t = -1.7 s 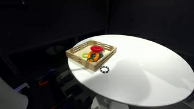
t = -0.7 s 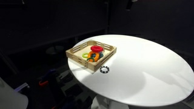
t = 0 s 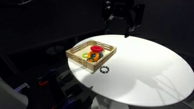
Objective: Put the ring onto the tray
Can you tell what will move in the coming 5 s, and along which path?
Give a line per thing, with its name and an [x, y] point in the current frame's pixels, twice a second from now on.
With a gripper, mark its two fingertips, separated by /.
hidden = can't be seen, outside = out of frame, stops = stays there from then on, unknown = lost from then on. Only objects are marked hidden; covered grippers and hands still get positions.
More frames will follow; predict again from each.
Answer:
gripper: [126, 37]/[108, 31] [119, 54]/[104, 46] [116, 66]/[103, 57] [116, 67]/[104, 58] [114, 70]/[102, 61] [114, 73]/[103, 64] [114, 76]/[104, 68] [113, 76]/[105, 70] [113, 76]/[105, 70] [112, 75]/[105, 69] [111, 74]/[106, 70]

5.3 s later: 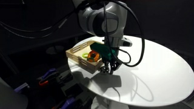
black and white striped ring: [105, 70] [106, 70] [107, 69] [111, 66] [111, 59] [105, 54] [99, 50] [96, 53] [94, 57] [92, 60] [92, 60]
gripper: [111, 74]/[106, 70] [110, 73]/[108, 71] [111, 72]/[109, 71] [115, 70]/[113, 69] [115, 63]/[114, 62] [110, 56]/[108, 55] [102, 53]/[101, 52] [97, 53]/[96, 52] [98, 55]/[92, 51] [101, 56]/[91, 50] [107, 53]/[95, 47]

